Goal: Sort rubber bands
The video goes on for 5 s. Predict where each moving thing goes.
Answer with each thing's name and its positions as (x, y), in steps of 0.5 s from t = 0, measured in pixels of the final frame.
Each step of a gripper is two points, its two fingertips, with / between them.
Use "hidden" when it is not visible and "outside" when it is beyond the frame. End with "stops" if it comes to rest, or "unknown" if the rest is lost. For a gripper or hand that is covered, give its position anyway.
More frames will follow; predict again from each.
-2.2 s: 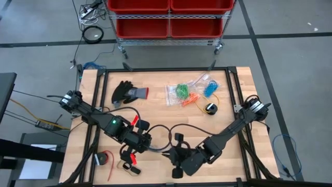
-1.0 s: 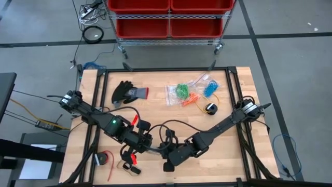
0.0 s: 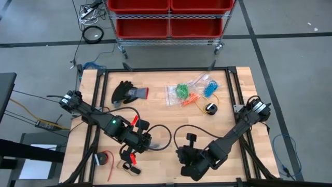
clear bag of black rubber bands: (150, 146) (150, 146) (151, 148) (151, 149) (152, 148) (153, 147) (163, 134) (179, 114) (183, 97) (184, 91) (185, 91)
robot's left gripper: (144, 144)/(144, 144) (144, 144)/(144, 144) (146, 146)/(146, 146) (146, 147)/(146, 147) (147, 145)/(147, 145) (145, 140)/(144, 145) (142, 138)/(140, 145) (129, 126)/(129, 134) (130, 129)/(130, 136) (127, 126)/(128, 133) (123, 117)/(124, 123)
robot's right gripper: (176, 151)/(176, 151) (168, 158)/(168, 153) (161, 157)/(162, 149) (158, 150)/(159, 143) (158, 148)/(158, 148) (159, 147)/(159, 147) (168, 135)/(168, 135) (184, 113)/(184, 113) (187, 96)/(187, 96) (185, 88)/(185, 88) (191, 88)/(191, 88)

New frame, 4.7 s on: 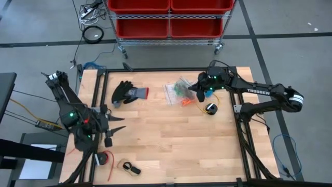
clear bag of black rubber bands: (185, 89) (186, 92) (186, 95) (186, 97) (186, 98) (186, 98) (185, 98) (184, 99) (184, 101) (182, 102) (182, 103)
robot's left gripper: (125, 120)/(126, 127) (123, 116)/(124, 123) (124, 118)/(124, 124) (122, 114)/(122, 120) (119, 106)/(119, 112) (117, 102)/(117, 107) (119, 101)/(120, 106) (124, 106)/(125, 110) stops
robot's right gripper: (188, 89)/(188, 89) (192, 87)/(192, 87) (194, 86)/(197, 84) (197, 82)/(199, 78) (217, 92)/(216, 86) (216, 97)/(216, 92) (221, 96)/(221, 91) (214, 98)/(214, 93) (208, 102)/(208, 97) stops

